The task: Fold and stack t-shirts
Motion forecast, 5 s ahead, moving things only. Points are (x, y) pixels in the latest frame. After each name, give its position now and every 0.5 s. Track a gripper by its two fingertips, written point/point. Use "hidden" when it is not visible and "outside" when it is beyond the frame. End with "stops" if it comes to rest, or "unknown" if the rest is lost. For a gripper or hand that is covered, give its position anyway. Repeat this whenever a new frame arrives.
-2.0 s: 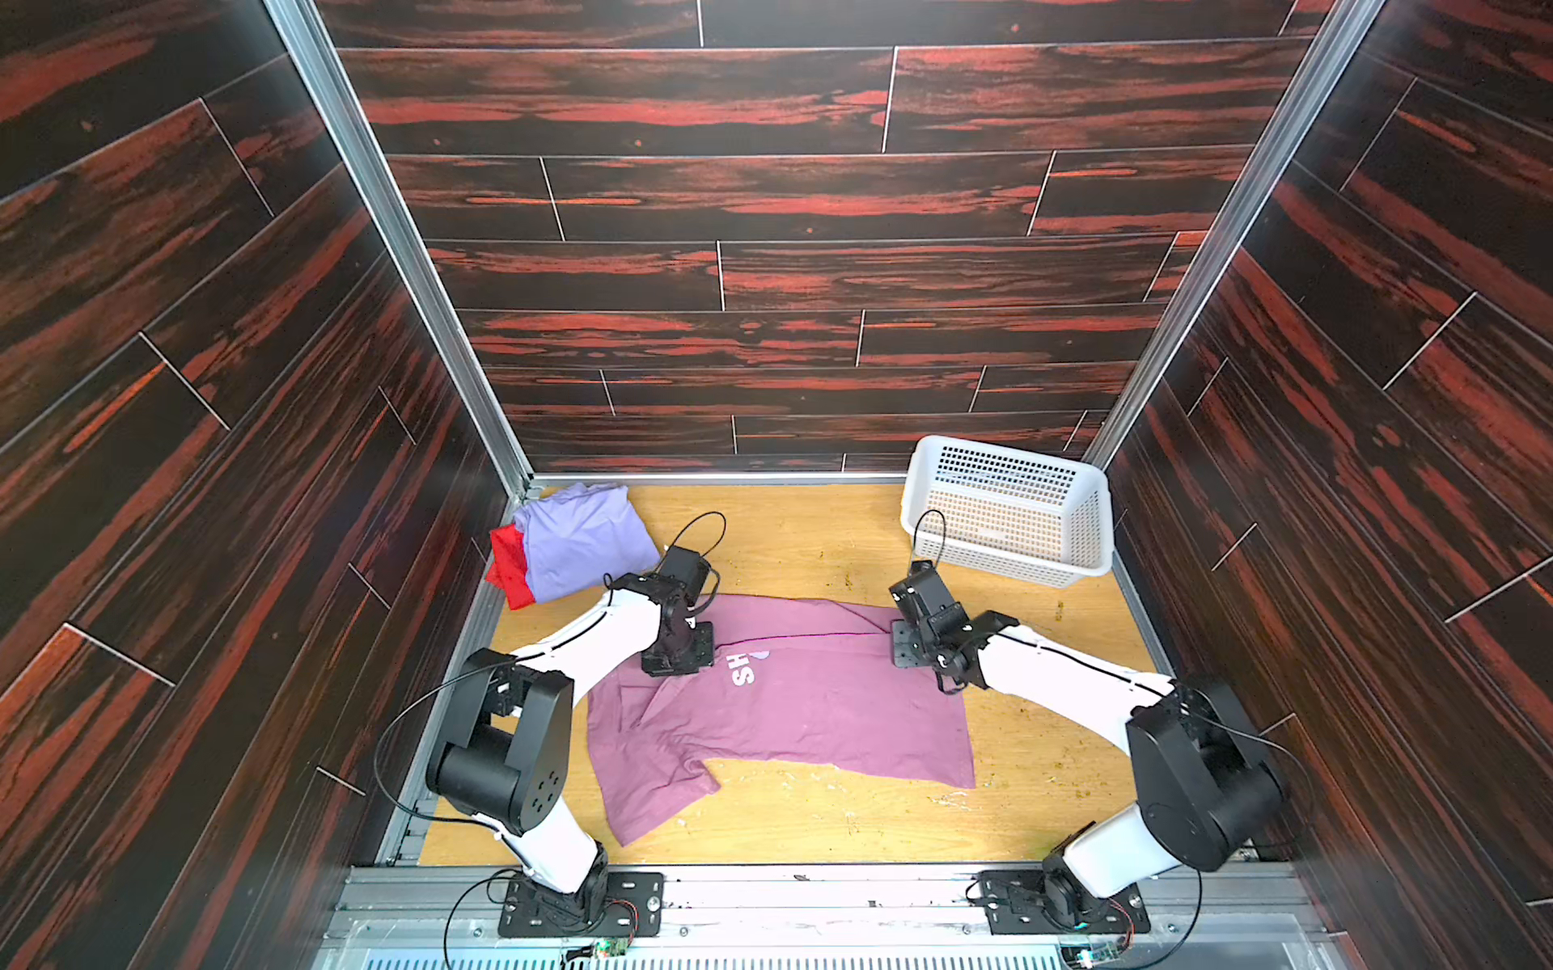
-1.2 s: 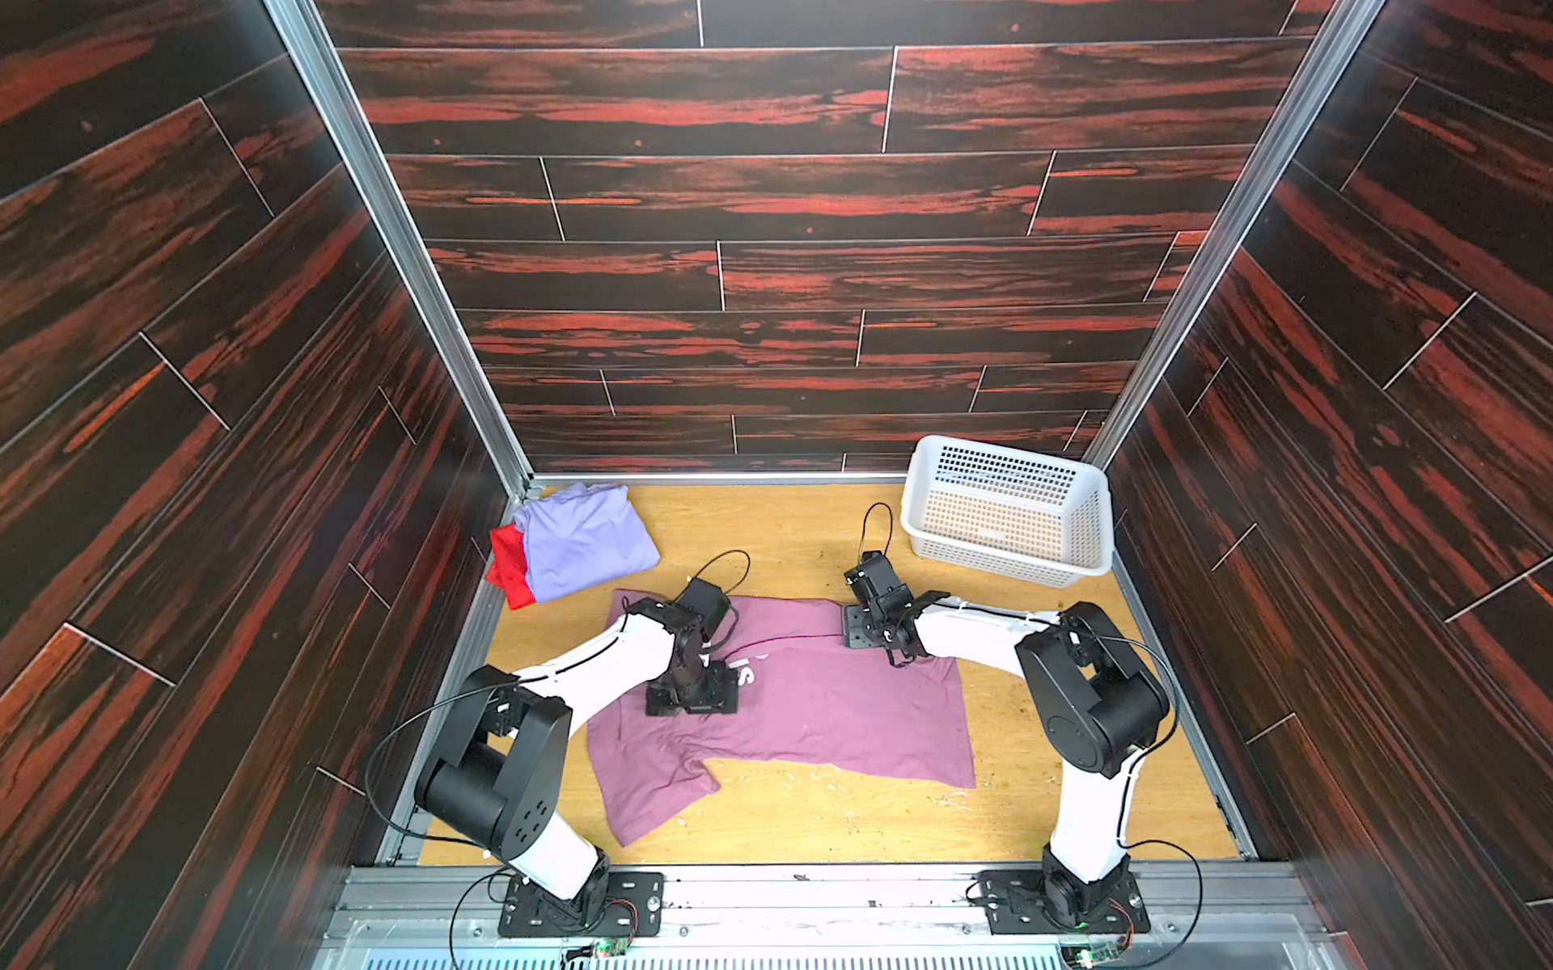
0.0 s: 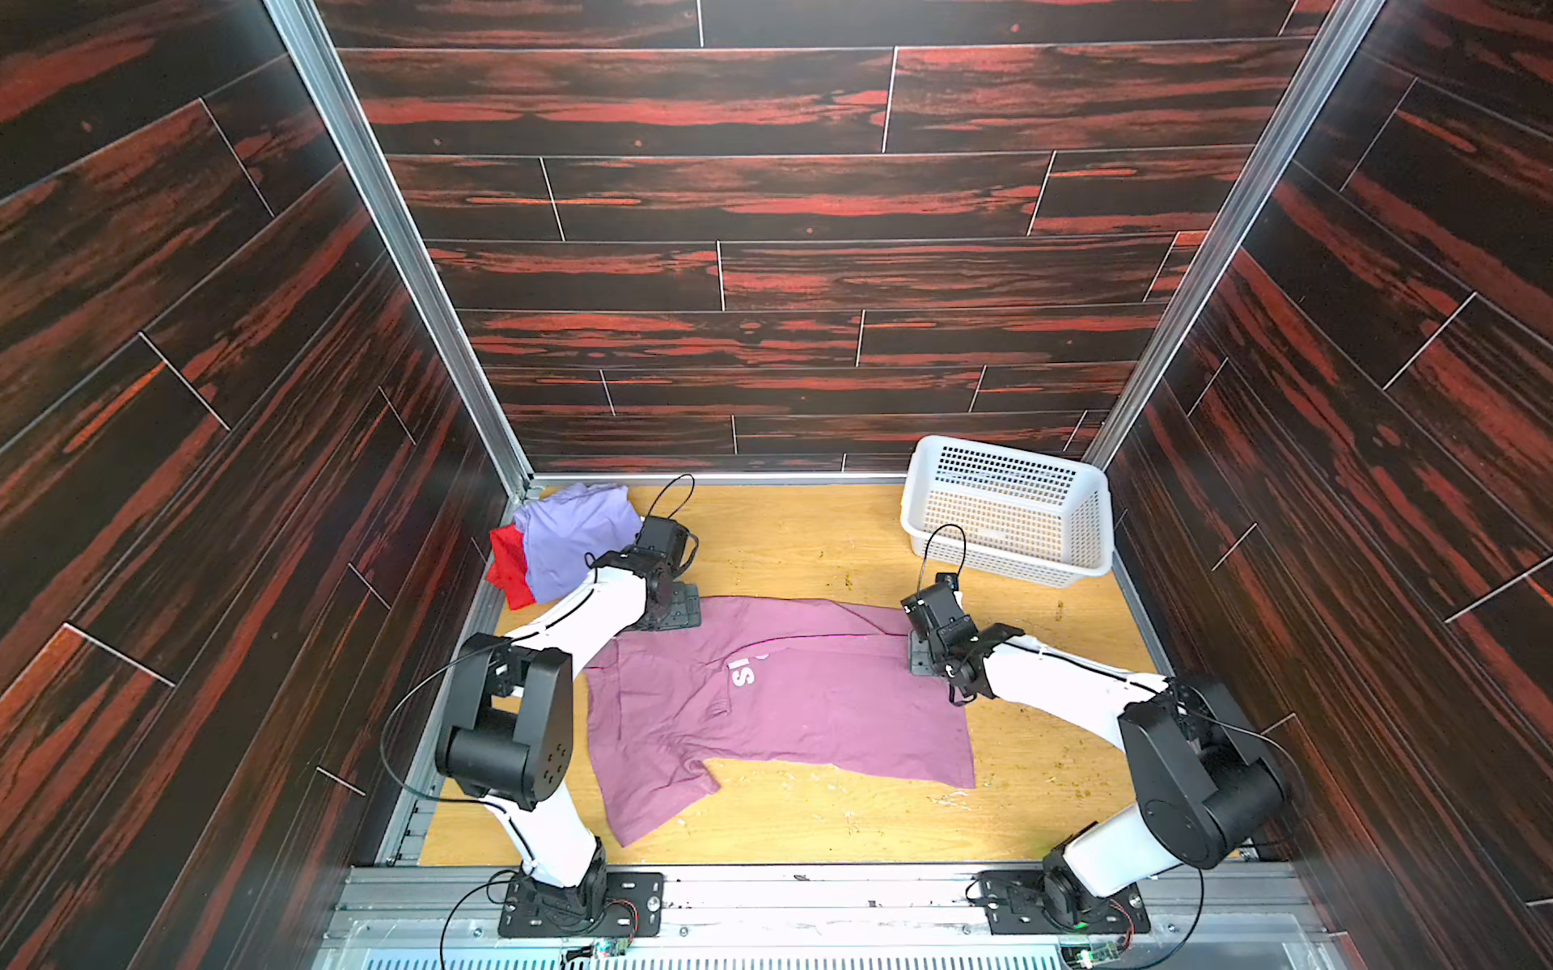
robot's left gripper: (625, 621)/(683, 614) (620, 630)/(676, 623) (620, 630)/(675, 624) (616, 631)/(672, 625) (612, 626)/(669, 619) (613, 625)/(669, 618) (614, 623)/(670, 615) (612, 624)/(669, 617) (611, 626)/(667, 618) (603, 655)/(664, 638) (624, 705)/(681, 685)
robot's right gripper: (919, 646)/(958, 644) (923, 662)/(960, 660) (938, 667)/(942, 667) (943, 655)/(944, 655) (938, 696)/(962, 692) (912, 639)/(966, 637) (912, 654)/(960, 652) (902, 632)/(947, 632) (897, 615)/(943, 614) (895, 591)/(945, 590) (846, 650)/(893, 641)

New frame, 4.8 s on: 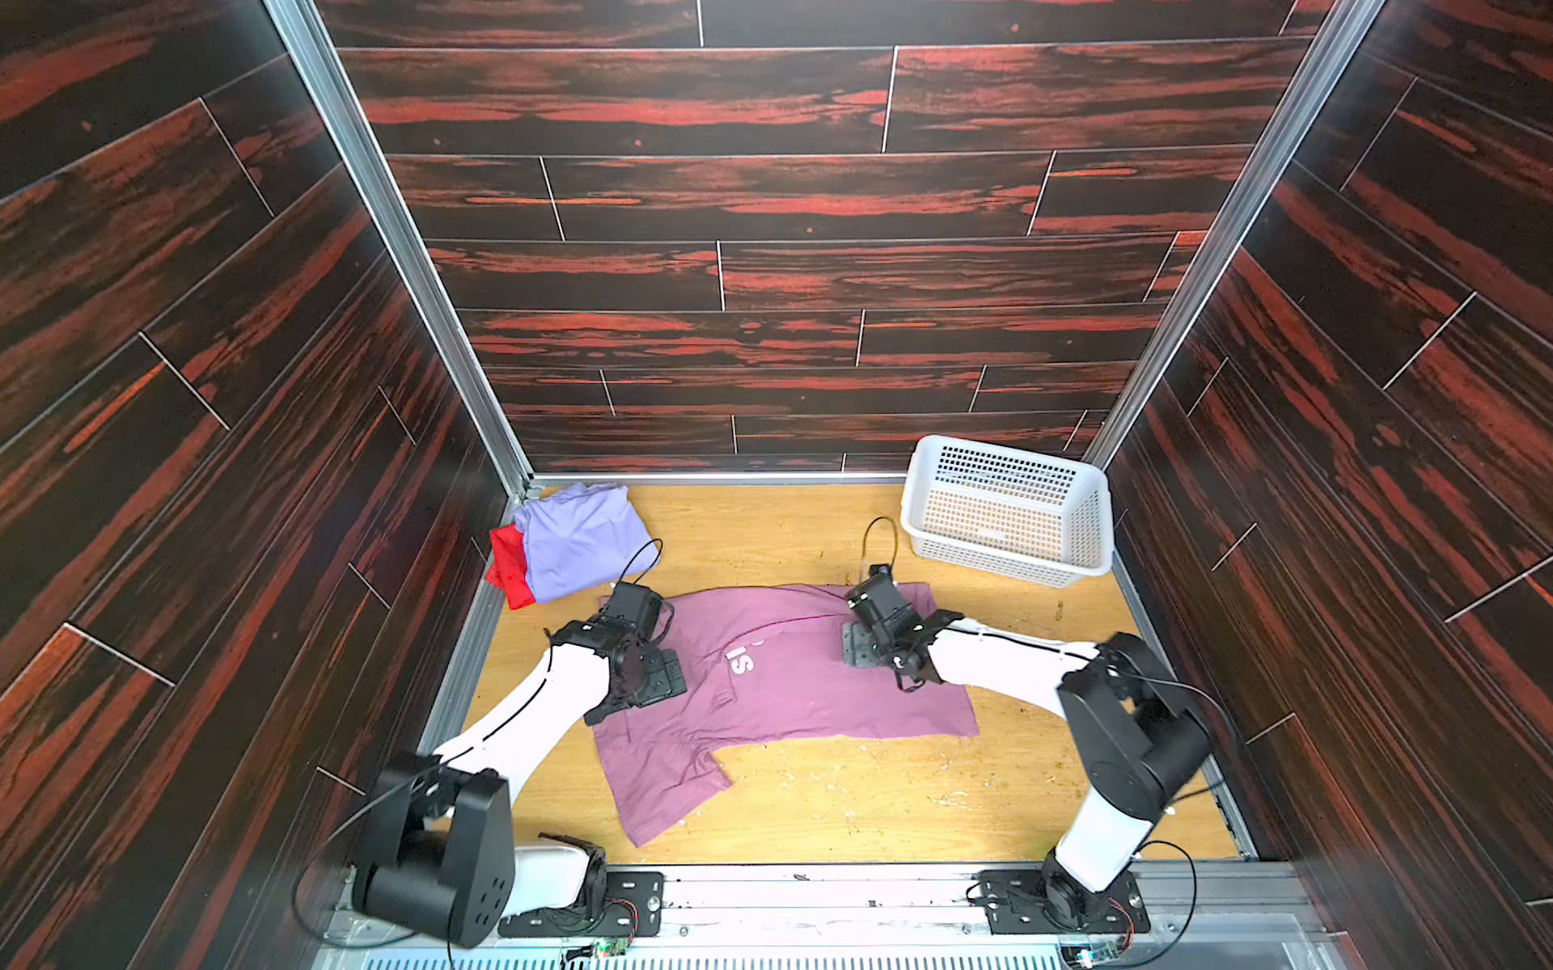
robot's left gripper: (610, 707)/(670, 685) (633, 679)/(688, 659) (626, 647)/(679, 628) (603, 641)/(660, 622) (592, 741)/(645, 715) (585, 821)/(635, 786) (608, 799)/(647, 770) (592, 794)/(635, 765) (591, 788)/(627, 764) (622, 765)/(631, 758) (623, 769)/(632, 763)
robot's right gripper: (852, 639)/(899, 631) (848, 650)/(895, 641) (843, 637)/(889, 629) (853, 631)/(900, 624) (851, 653)/(898, 643) (847, 678)/(893, 667) (847, 679)/(892, 669) (842, 682)/(887, 672) (836, 680)/(880, 669) (841, 683)/(886, 673) (903, 674)/(956, 676)

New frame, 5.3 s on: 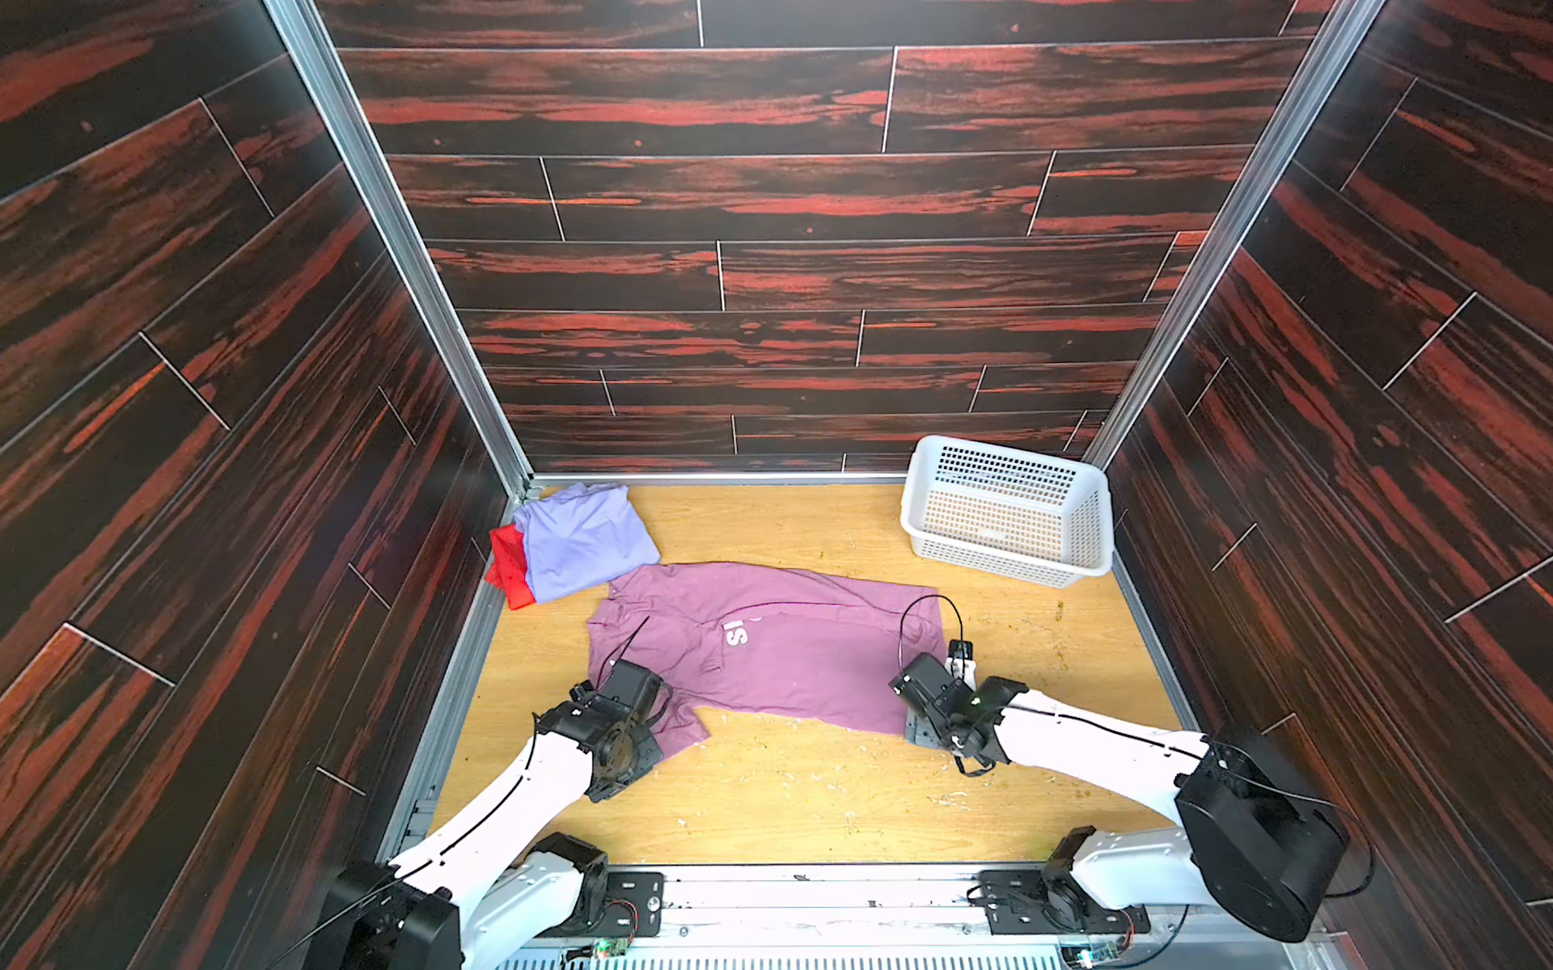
robot's left gripper: (624, 771)/(634, 765) (623, 767)/(632, 761) (621, 767)/(631, 761) (619, 767)/(629, 761) (622, 736)/(632, 729) (630, 667)/(640, 661) (604, 708)/(662, 676) (608, 793)/(661, 761) (607, 812)/(651, 784) (631, 792)/(631, 791) (592, 806)/(645, 771)
robot's right gripper: (919, 719)/(972, 723) (923, 739)/(973, 745) (921, 733)/(953, 737) (939, 739)/(939, 739) (944, 720)/(944, 720) (936, 678)/(936, 678) (920, 657)/(920, 657) (905, 664)/(905, 664) stops

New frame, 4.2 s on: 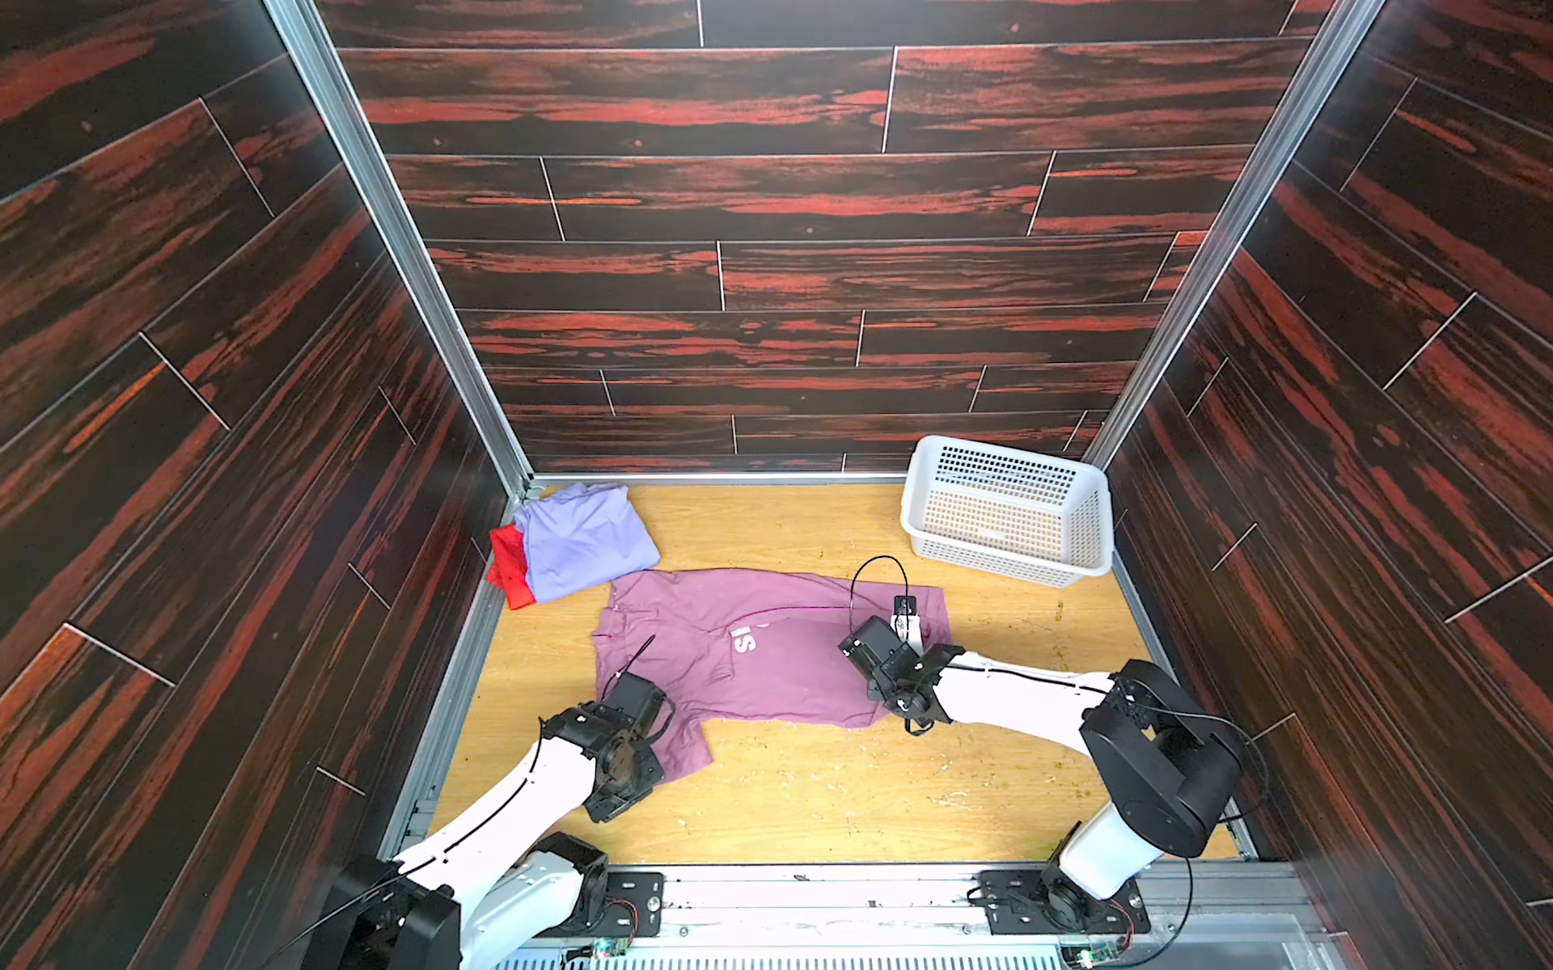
mauve t-shirt: (757, 655) (757, 655) (757, 655) (757, 654) (757, 650) (755, 635) (757, 627) (760, 623) stops
robot's left gripper: (629, 795)/(635, 791) (599, 812)/(648, 780) (600, 797)/(643, 767) (622, 784)/(634, 776) (628, 750)/(629, 750) (642, 689)/(643, 688) (634, 668)/(635, 667) (638, 636)/(639, 635) (641, 618)/(643, 618) (641, 606)/(643, 605) (637, 596)/(639, 595)
robot's right gripper: (902, 665)/(902, 665) (900, 666)/(901, 666) (901, 667)/(901, 667) (903, 667)/(903, 667) (913, 663)/(913, 663) (932, 631)/(932, 631) (927, 615)/(927, 615) (928, 607)/(928, 607) (941, 599)/(941, 599) (933, 587)/(933, 587) (938, 585)/(939, 585)

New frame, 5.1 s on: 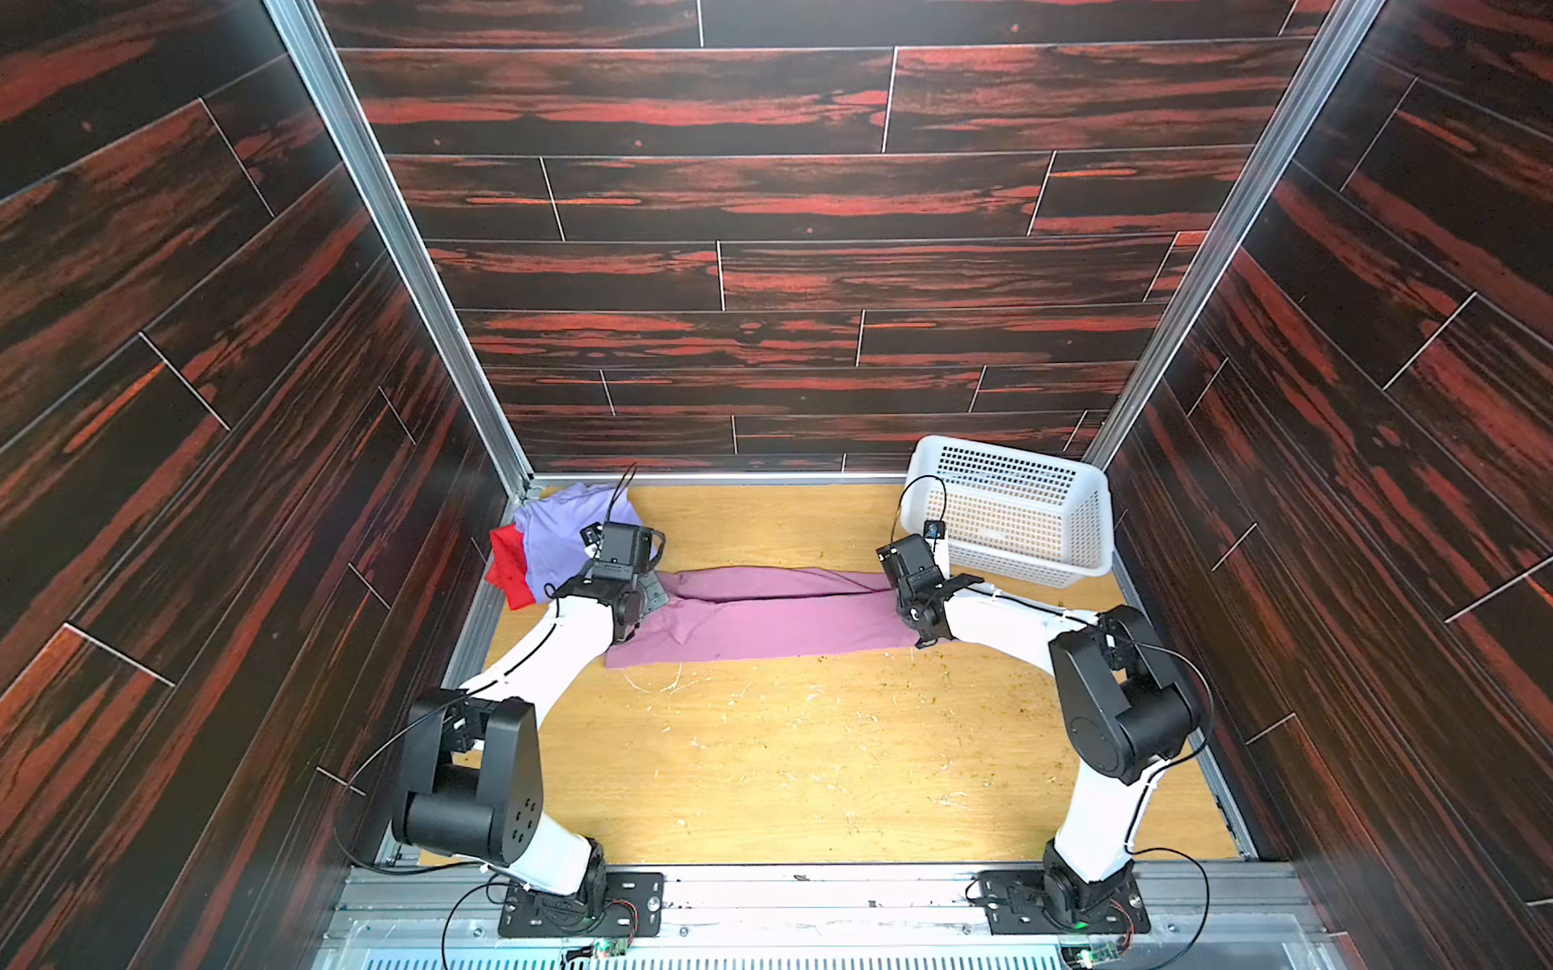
robot's left gripper: (634, 594)/(635, 594) (639, 589)/(640, 588) (593, 567)/(647, 541) (602, 671)/(649, 642) (627, 655)/(650, 640) (631, 654)/(649, 641) (634, 667)/(639, 664) (625, 685)/(630, 682) stops
robot's right gripper: (940, 584)/(940, 584) (939, 591)/(939, 591) (916, 581)/(957, 580) (934, 584)/(980, 587) (947, 626)/(994, 629) (937, 638)/(971, 639) (951, 650)/(952, 650) (942, 649)/(979, 648) (921, 622)/(962, 622) (911, 611)/(947, 611) (928, 627)/(931, 627)

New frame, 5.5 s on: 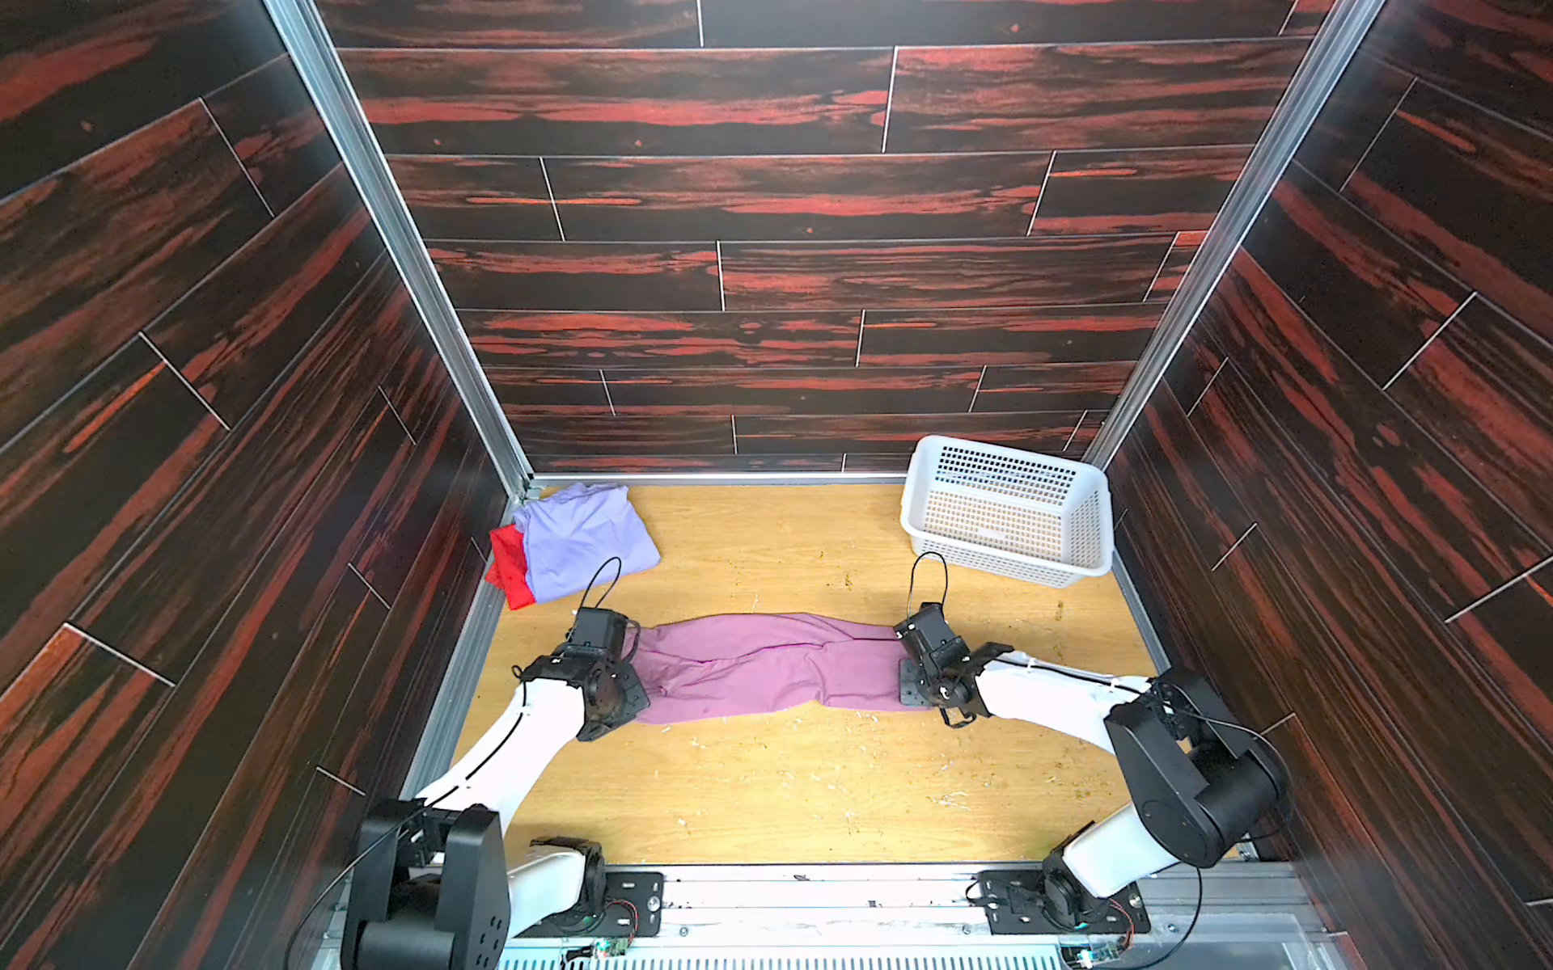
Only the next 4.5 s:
robot's left gripper: (622, 711)/(623, 710) (613, 713)/(615, 712) (575, 727)/(634, 697) (620, 684)/(663, 654) (644, 701)/(673, 679) (656, 708)/(674, 693) (658, 704)/(674, 690) (658, 698)/(674, 685) (663, 695)/(673, 688) (669, 686)/(670, 686)
robot's right gripper: (917, 682)/(920, 682) (944, 702)/(949, 702) (942, 709)/(981, 710) (907, 631)/(949, 632) (897, 629)/(936, 627) stops

